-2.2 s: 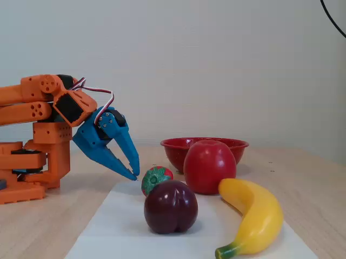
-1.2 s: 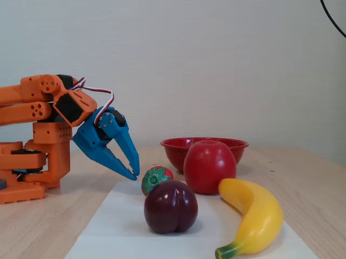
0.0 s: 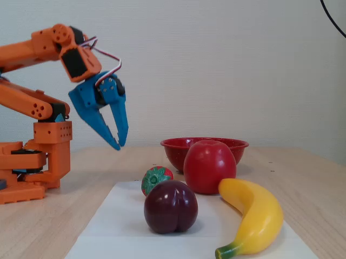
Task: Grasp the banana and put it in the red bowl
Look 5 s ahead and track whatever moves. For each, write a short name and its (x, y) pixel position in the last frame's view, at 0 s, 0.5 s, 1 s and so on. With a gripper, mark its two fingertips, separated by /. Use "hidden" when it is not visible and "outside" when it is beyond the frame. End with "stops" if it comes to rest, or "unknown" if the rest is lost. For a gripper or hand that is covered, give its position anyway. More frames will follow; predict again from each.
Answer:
yellow banana: (256, 216) (256, 216) (256, 216) (256, 216) (256, 216) (256, 216) (256, 216) (252, 217) (242, 218) (225, 207) (215, 152)
blue robot gripper: (119, 149)/(122, 145) (144, 123)/(148, 120) (178, 114)/(184, 111) (199, 137)/(229, 125) (208, 172)/(275, 147) (218, 204)/(309, 168) (227, 220)/(314, 187) (229, 221)/(299, 202) (226, 219)/(274, 214) (211, 203)/(254, 208) (202, 148)/(247, 155)

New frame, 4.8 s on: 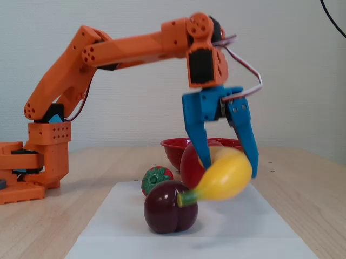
yellow banana: (222, 175) (201, 105) (189, 96) (178, 97) (175, 110) (187, 133) (204, 140) (202, 140) stops
blue robot gripper: (209, 169)/(254, 177) (190, 105)/(234, 111) (181, 100)/(216, 99) (173, 105)/(198, 96) (171, 119)/(192, 108) (180, 136)/(202, 127) (191, 124)/(212, 118) (176, 94)/(180, 90) (150, 91)/(153, 87) (150, 125)/(152, 121) (154, 152)/(155, 147)

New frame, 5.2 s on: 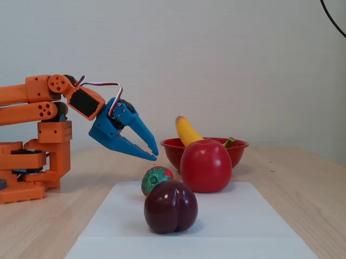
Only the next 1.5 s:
blue robot gripper: (156, 160)/(157, 155) (150, 166)/(151, 161) (141, 174)/(142, 170) (141, 174)/(143, 170)

